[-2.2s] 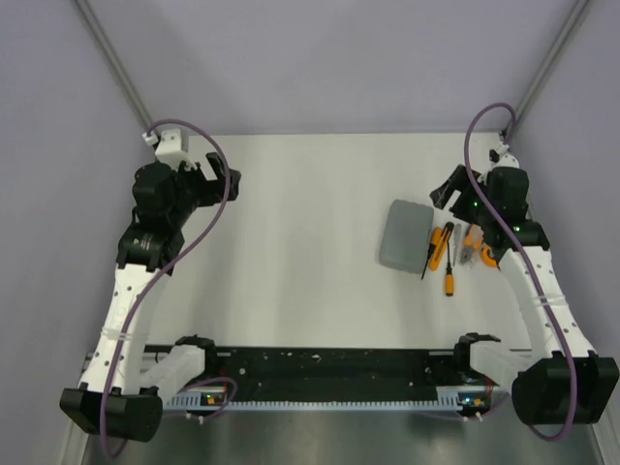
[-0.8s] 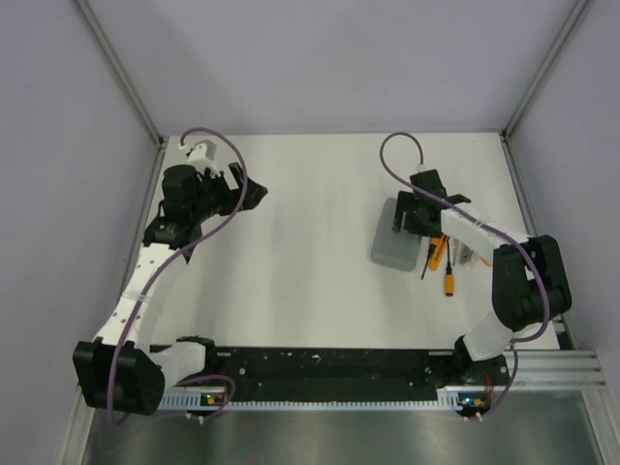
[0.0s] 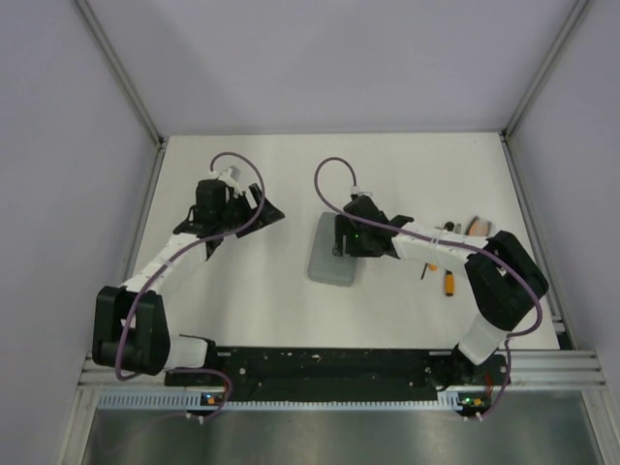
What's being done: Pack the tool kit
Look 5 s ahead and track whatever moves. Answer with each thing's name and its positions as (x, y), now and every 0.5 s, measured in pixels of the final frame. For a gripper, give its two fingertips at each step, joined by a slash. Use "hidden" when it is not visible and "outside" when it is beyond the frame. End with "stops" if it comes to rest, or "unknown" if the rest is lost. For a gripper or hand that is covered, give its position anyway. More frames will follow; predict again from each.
robot's left gripper: (263, 224)/(283, 215) (288, 242)/(307, 233) (303, 248)/(316, 243) (308, 251)/(321, 246) (311, 251)/(320, 247) (311, 251)/(320, 247) (311, 251)/(320, 248) stops
robot's right gripper: (336, 250)/(359, 251) (356, 239)/(369, 241) (358, 254)/(365, 255) (352, 252)/(359, 254) (355, 250)/(360, 251) (359, 253)/(365, 254) (356, 252)/(362, 254) (355, 252)/(361, 253) (358, 244)/(360, 244) (363, 244)/(364, 245) (385, 254)/(386, 254)

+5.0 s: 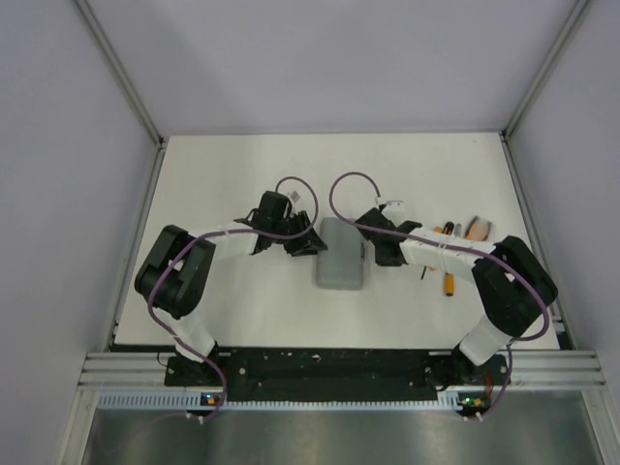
grey plastic tool case: (340, 254) (339, 254) (338, 254) (338, 255) (337, 255) (338, 256) (341, 257) (349, 255) (345, 255) (337, 258) (325, 261)
robot's left gripper: (316, 252)/(324, 249) (315, 252)/(322, 249) (313, 252)/(321, 249) (313, 252)/(321, 249) (313, 252)/(320, 249) (311, 254)/(320, 249) (299, 242)/(317, 237) (327, 238)/(348, 235) (326, 231)/(349, 228) (294, 240)/(318, 238) (254, 237)/(279, 229)
robot's right gripper: (390, 258)/(391, 258) (383, 257)/(394, 256) (363, 250)/(372, 251) (362, 247)/(371, 248) (364, 251)/(369, 251) (363, 251)/(363, 251) (366, 248)/(366, 248) (366, 241)/(367, 241) (367, 239)/(367, 239) (377, 243)/(377, 243) (370, 252)/(377, 252)

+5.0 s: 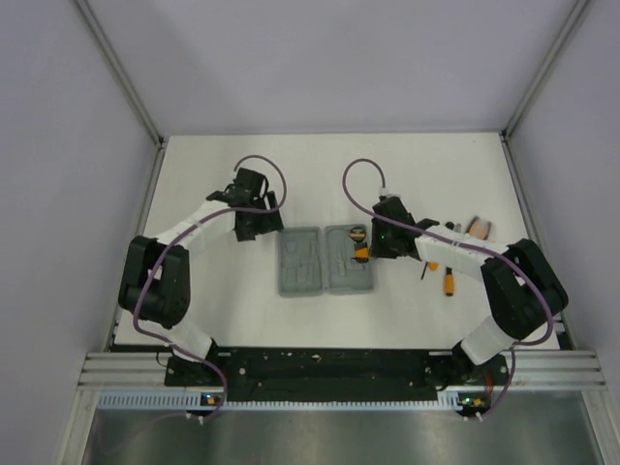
orange-handled screwdriver: (430, 253) (430, 253) (430, 253) (430, 253) (430, 252) (429, 250) (429, 249) (428, 249) (401, 249) (359, 248) (317, 248)
robot's left gripper: (256, 238)/(280, 230) (242, 226)/(273, 216) (245, 222)/(275, 215) (249, 227)/(278, 221) (251, 228)/(279, 221) (252, 228)/(280, 221) (252, 228)/(281, 222) (252, 229)/(281, 222) (256, 231)/(283, 225) (256, 239)/(283, 232) (257, 242)/(283, 235)
robot's right gripper: (371, 252)/(376, 252) (385, 234)/(399, 238) (419, 240)/(428, 244) (432, 238)/(442, 242) (433, 238)/(439, 240) (433, 237)/(440, 240) (433, 234)/(439, 236) (431, 236)/(438, 238) (402, 222)/(406, 223) (327, 229)/(330, 229) (304, 231)/(307, 231)

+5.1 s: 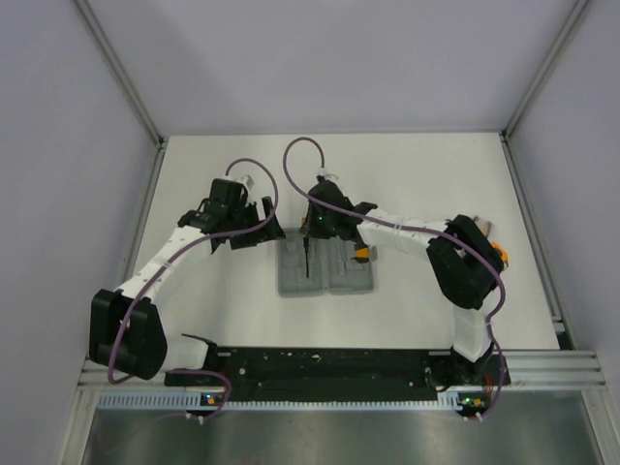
robot's left gripper: (257, 242)/(283, 235) (257, 242)/(283, 235) (257, 242)/(284, 235) (264, 240)/(284, 234) (295, 236)/(303, 232) (307, 241)/(312, 238) (307, 241)/(310, 240) (306, 243)/(312, 241) (307, 244)/(314, 241) stops
robot's right gripper: (303, 231)/(307, 231) (306, 240)/(309, 240) (303, 240)/(311, 240) (306, 238)/(315, 238) (314, 262)/(318, 262) (306, 267)/(310, 266) (308, 272)/(308, 272) (311, 270)/(311, 270) (316, 271)/(318, 271) (316, 277)/(317, 277) (315, 278)/(316, 278)

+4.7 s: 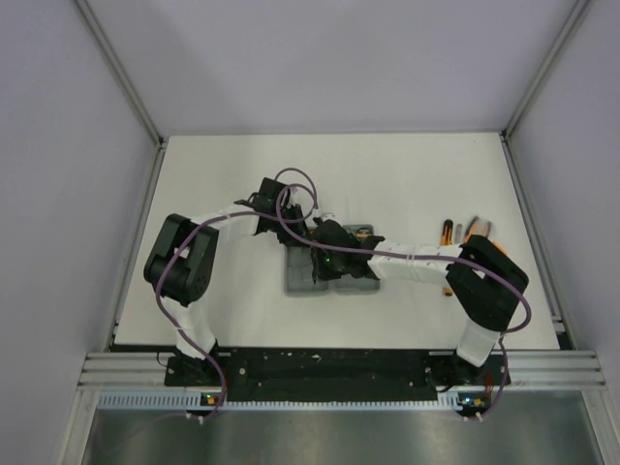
orange-handled screwdriver: (449, 269) (449, 269) (449, 269) (449, 269) (449, 269) (449, 269) (449, 268) (445, 251) (391, 238) (334, 255) (323, 257)
robot's left gripper: (311, 244)/(314, 243) (311, 244)/(314, 243) (313, 244)/(316, 243) (310, 244)/(317, 241) (297, 226)/(309, 220) (282, 225)/(301, 219) (282, 227)/(301, 221) (282, 227)/(301, 220) (283, 228)/(301, 221) stops
robot's right gripper: (313, 275)/(315, 275) (316, 278)/(316, 278) (314, 281)/(314, 281) (317, 276)/(326, 274) (393, 245)/(408, 250) (443, 258)/(460, 270) (440, 276)/(454, 286) (446, 273)/(447, 274) (384, 251)/(386, 251) (324, 267)/(326, 267) (324, 271)/(327, 271)

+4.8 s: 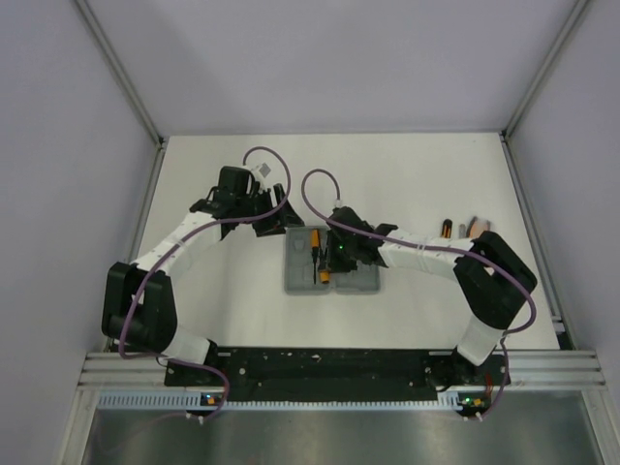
grey plastic tool case: (332, 260) (330, 260) (330, 260) (330, 260) (330, 260) (331, 259) (332, 257) (332, 255) (332, 252) (333, 249) (333, 247)
robot's left gripper: (286, 230)/(303, 223) (288, 231)/(304, 224) (288, 231)/(304, 224) (292, 246)/(301, 242) (307, 268)/(314, 264) (314, 274)/(318, 272) (319, 279)/(323, 277) (319, 275)/(322, 274) (321, 273)/(323, 273) (324, 271)/(324, 271) (325, 269)/(325, 269)
robot's right gripper: (322, 269)/(325, 270) (324, 269)/(326, 270) (320, 268)/(329, 270) (326, 250)/(329, 250) (319, 230)/(320, 230) (322, 233)/(322, 233) (324, 236)/(325, 236) (324, 233)/(324, 233) (323, 230)/(323, 230) stops

